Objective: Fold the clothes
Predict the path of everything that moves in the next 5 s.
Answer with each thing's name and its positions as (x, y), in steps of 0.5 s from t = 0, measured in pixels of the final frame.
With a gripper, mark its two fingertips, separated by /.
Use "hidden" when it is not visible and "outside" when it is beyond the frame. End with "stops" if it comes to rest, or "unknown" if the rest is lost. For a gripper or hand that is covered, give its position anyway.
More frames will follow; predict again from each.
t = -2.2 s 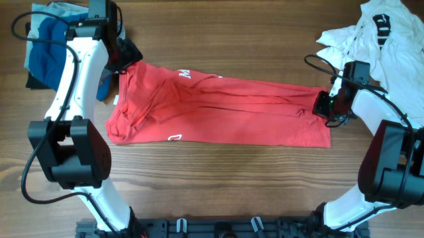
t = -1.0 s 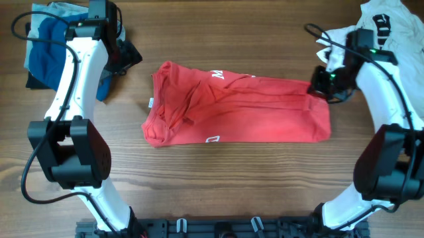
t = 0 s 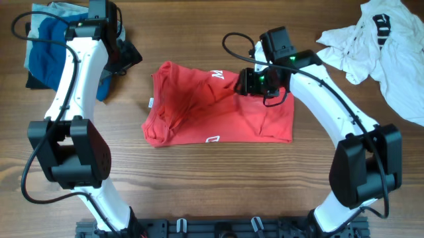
robot's left gripper: (102, 78)/(131, 62) (102, 78)/(130, 61) (102, 77)/(130, 61) (102, 79)/(131, 62) (102, 79)/(130, 62) (102, 79)/(131, 62) (112, 86)/(141, 71) (137, 99)/(164, 91) (147, 101)/(172, 95) stops
robot's right gripper: (235, 89)/(250, 91) (245, 92)/(263, 93) (252, 106)/(263, 107) (258, 108)/(259, 108) (244, 120)/(244, 120) (220, 125)/(234, 120) (244, 86)/(270, 86) (252, 84)/(279, 84) stops

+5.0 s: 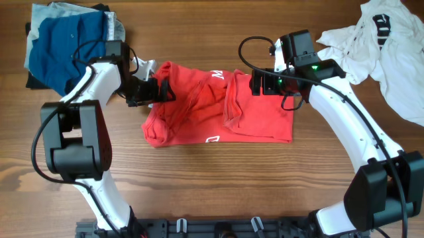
red T-shirt with white lettering: (217, 106) (219, 106) (205, 104) (193, 103) (191, 101) (209, 101) (216, 102) stops
robot's left gripper: (149, 101)/(173, 98) (172, 105)/(185, 105) (154, 103)/(154, 103) (145, 97)/(146, 97) (151, 84)/(151, 84) (206, 82)/(207, 82) (228, 90)/(235, 91) (225, 76)/(253, 78) (148, 31)/(179, 21) (117, 56)/(146, 38) (112, 61)/(142, 42)
robot's right gripper: (251, 84)/(281, 84) (251, 84)/(281, 84) (262, 80)/(264, 81) (245, 97)/(245, 97) (246, 99)/(246, 99) (243, 97)/(243, 97) (290, 46)/(290, 46) (302, 48)/(302, 48) (266, 54)/(279, 53) (210, 84)/(224, 71) (197, 91)/(209, 81)

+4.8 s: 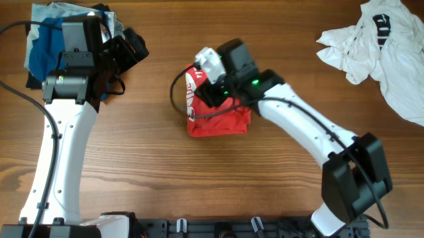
robot's left gripper: (113, 60)/(143, 41) (113, 65)/(143, 46) (111, 65)/(141, 46) (111, 66)/(141, 47) (111, 66)/(141, 47) (89, 68)/(117, 46) (84, 69)/(112, 46) (84, 70)/(112, 47) stops
robot's right gripper: (195, 92)/(209, 78) (200, 87)/(208, 81) (205, 86)/(205, 86) (241, 53)/(243, 53) (230, 63)/(249, 59) (208, 109)/(225, 102) (198, 111)/(216, 103) (206, 116)/(214, 112) (232, 127)/(233, 127) (244, 138)/(245, 138) (227, 101)/(251, 98)

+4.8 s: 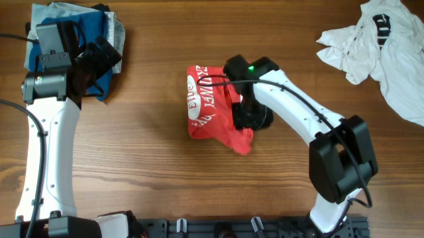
red T-shirt with white lettering: (222, 105) (222, 105) (222, 105) (229, 99) (229, 99) (222, 97) (201, 93) (191, 92) (191, 92) (190, 92) (187, 91)
robot's left gripper: (84, 72)/(113, 49) (84, 70)/(112, 47) (88, 73)/(116, 51) (89, 74)/(117, 52) (89, 74)/(117, 52) (90, 78)/(118, 56) (90, 78)/(118, 56) (142, 66)/(173, 53) (197, 92)/(226, 96) (198, 88)/(224, 99) (199, 88)/(202, 90)
robot's right gripper: (240, 129)/(257, 127) (217, 78)/(239, 72) (232, 82)/(240, 80) (247, 76)/(267, 72) (255, 84)/(270, 86) (251, 104)/(251, 104) (216, 94)/(216, 94) (246, 41)/(269, 41) (288, 36)/(312, 42) stops

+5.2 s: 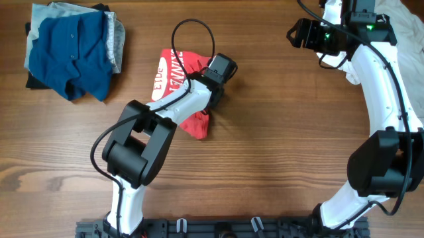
red T-shirt with white lettering: (184, 91) (171, 63) (158, 36) (92, 34) (46, 36) (59, 40) (61, 41) stops
robot's left gripper: (199, 88)/(200, 89) (180, 65)/(181, 65) (146, 22)/(147, 22) outside (41, 24)/(42, 24) (75, 30)/(76, 30) (89, 23)/(122, 24) outside (16, 8)/outside (52, 33)/(78, 18) (57, 4)/outside
robot's right gripper: (288, 35)/(312, 41) (288, 35)/(312, 41) (288, 35)/(312, 41) (288, 36)/(312, 42) (288, 43)/(313, 49) (287, 43)/(312, 49) (285, 43)/(309, 49) (282, 43)/(306, 48) (282, 42)/(307, 47) (282, 42)/(308, 46) (302, 4)/(340, 1)

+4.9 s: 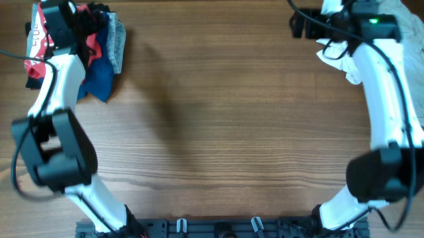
robot's left gripper: (61, 17)/(93, 5) outside (59, 28)/(94, 16) (61, 32)/(96, 20) (61, 32)/(96, 20) (61, 32)/(96, 20) (61, 32)/(96, 20) (61, 32)/(96, 20) (60, 39)/(95, 26) (42, 46)/(85, 32) (75, 112)/(110, 99)
robot's right gripper: (292, 19)/(326, 19) outside (330, 4)/outside (328, 33)/(380, 23) (307, 109)/(349, 102) (300, 120)/(339, 114) (297, 124)/(334, 118) stops

